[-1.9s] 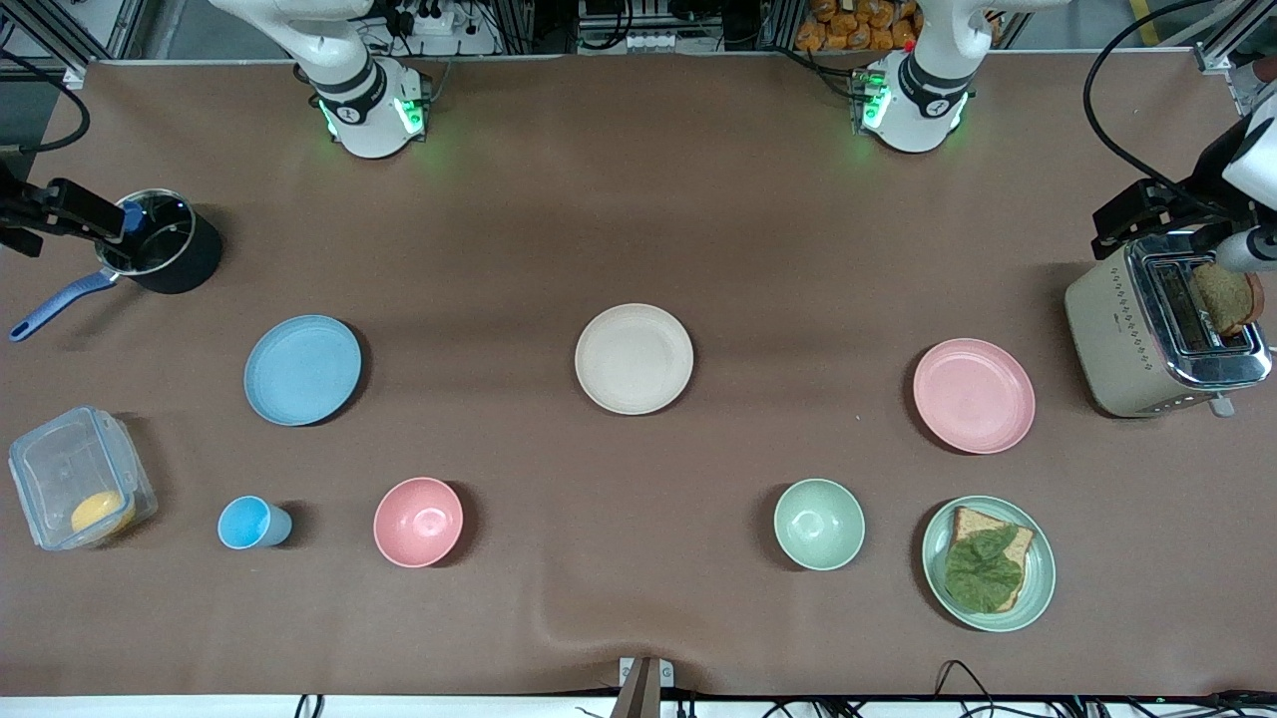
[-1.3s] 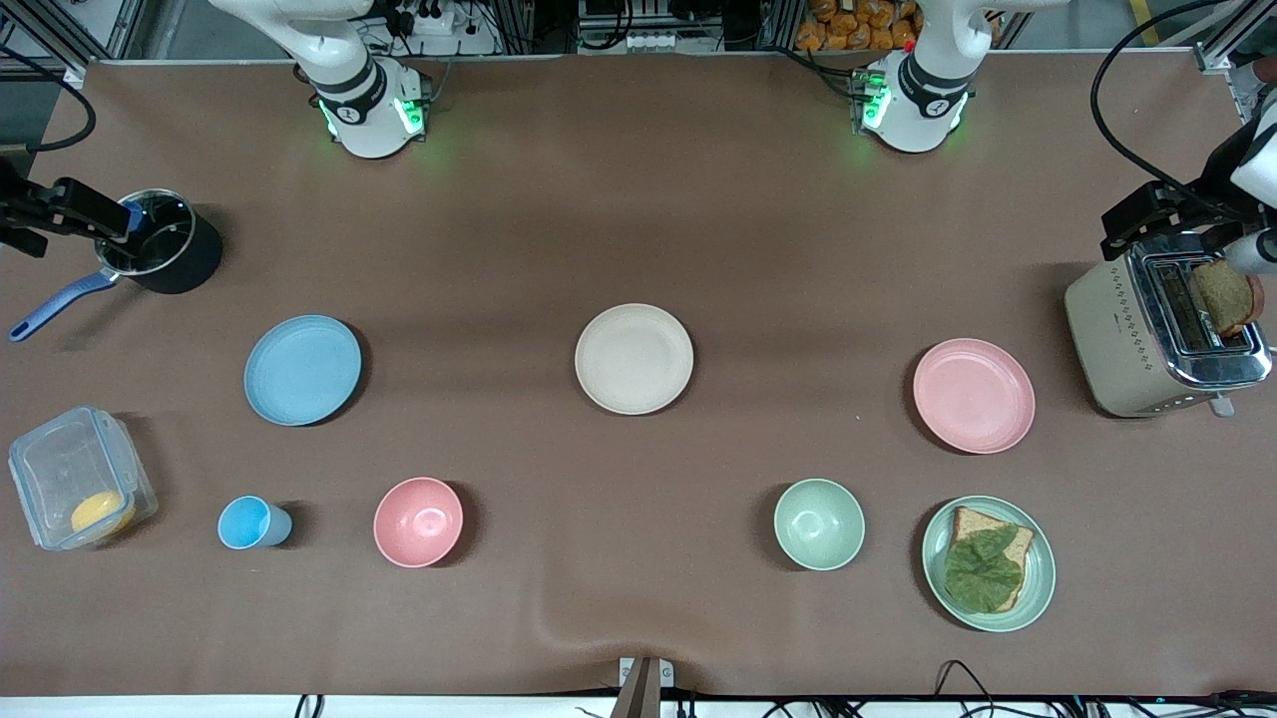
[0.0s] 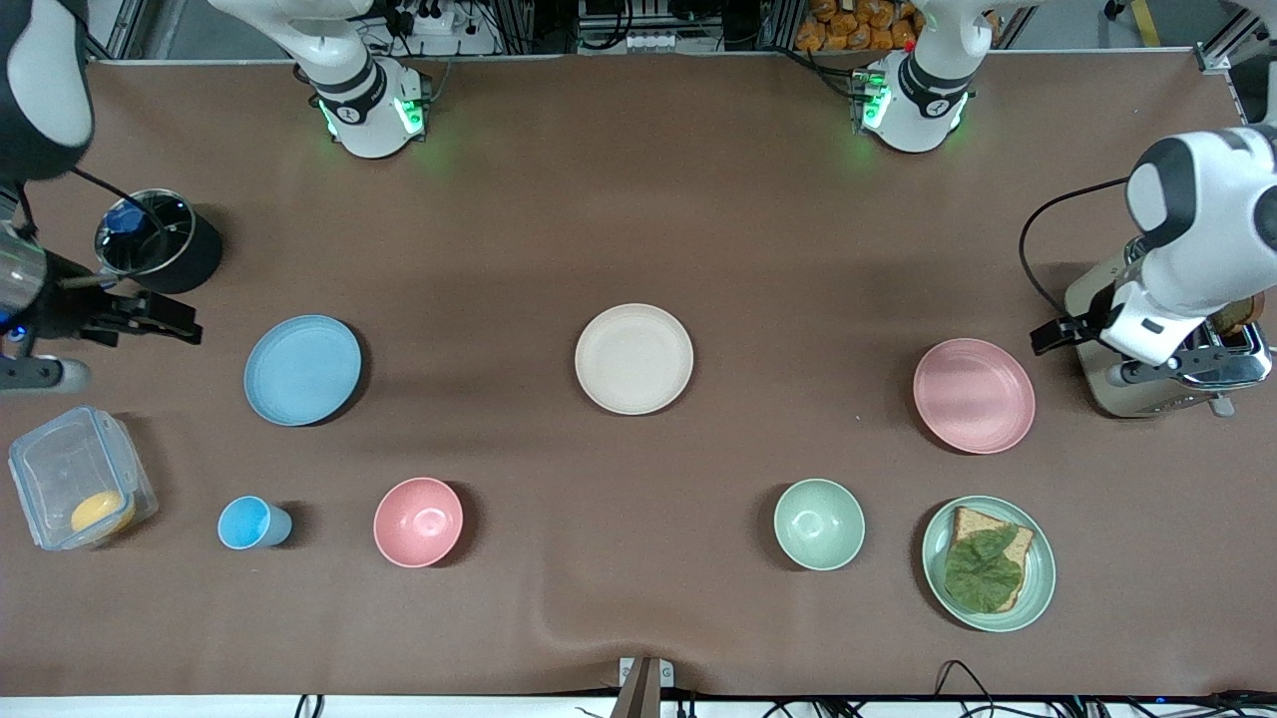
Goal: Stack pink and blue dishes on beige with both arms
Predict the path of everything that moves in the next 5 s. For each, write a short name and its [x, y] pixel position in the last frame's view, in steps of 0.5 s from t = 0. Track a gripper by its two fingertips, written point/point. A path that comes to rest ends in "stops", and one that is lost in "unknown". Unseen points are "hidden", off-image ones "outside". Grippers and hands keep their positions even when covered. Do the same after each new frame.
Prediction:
pink plate: [974, 395] [974, 395] [974, 395] [974, 395] [978, 392] [961, 399] [878, 386] [766, 361] [664, 339] [639, 341] [633, 349]
blue plate: [303, 369] [303, 369] [303, 369] [303, 369] [303, 369] [303, 369] [305, 370] [308, 370] [310, 371] [302, 369] [354, 374]
robot's left gripper: [1039, 350]/[1098, 338] [1020, 366]/[1072, 354] [1010, 376]/[1059, 362] [1012, 378]/[1059, 364] [1018, 380]/[1049, 371] [1026, 384]/[1031, 383] [938, 389]/[941, 389] [814, 358]/[817, 358] [717, 346]/[720, 347] [690, 348]/[693, 348] [688, 357]/[691, 357]
robot's right gripper: [119, 339]/[196, 337] [162, 378]/[232, 376] [171, 431]/[236, 432] [190, 413]/[247, 414] [201, 384]/[244, 384] [225, 380]/[262, 379] [235, 369]/[271, 369] [257, 369]/[270, 368] [264, 369]/[265, 369] [256, 367]/[257, 367] [288, 363]/[288, 363]

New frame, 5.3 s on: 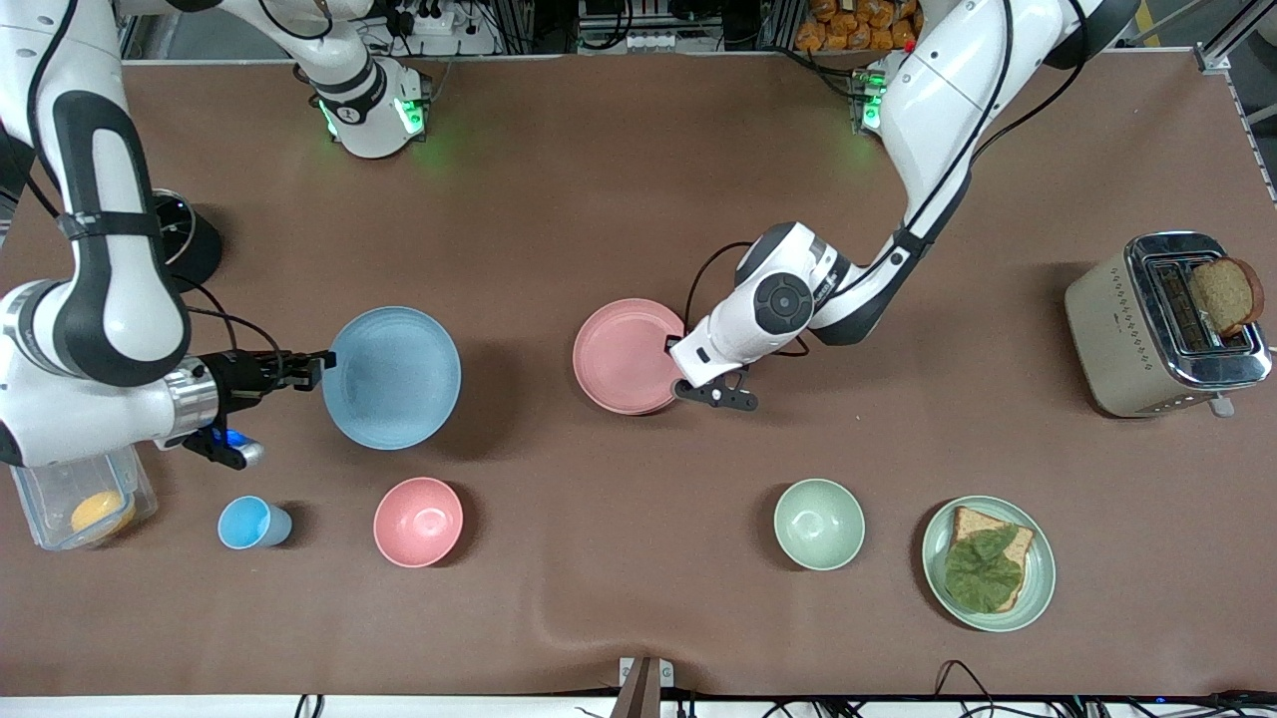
blue plate: [391, 377] [445, 377] [503, 377] [572, 367] [607, 358] [631, 351] stops
robot's left gripper: [685, 362]/[688, 363] [681, 370]/[703, 375] [801, 361]/[864, 363] [953, 317]/[1027, 313] [996, 300]/[1076, 297] [1032, 297]/[1115, 296] [1028, 292]/[1110, 291] [1045, 282]/[1127, 279] [1046, 276]/[1129, 272] [1048, 272]/[1131, 269] [1054, 263]/[1139, 259]
robot's right gripper: [333, 357]/[334, 357] [374, 354]/[375, 354] [446, 347]/[447, 347] [522, 332]/[523, 333] [557, 320]/[558, 320] [583, 314]/[584, 315] [584, 315]/[585, 315] [582, 313]/[588, 317] [544, 299]/[581, 320] [376, 310]/[429, 323] [198, 316]/[266, 316]

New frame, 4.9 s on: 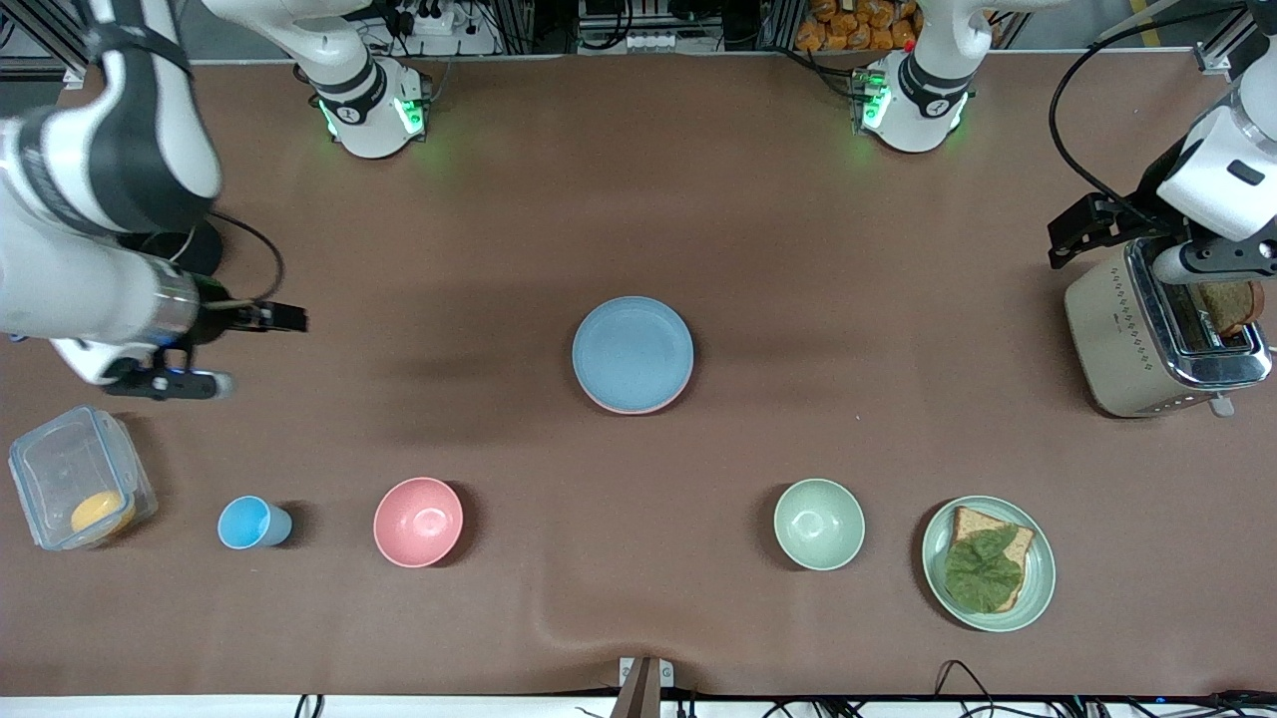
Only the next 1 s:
robot's right gripper: [241, 322]/[306, 324] [123, 277]/[201, 273] [92, 259]/[176, 252]

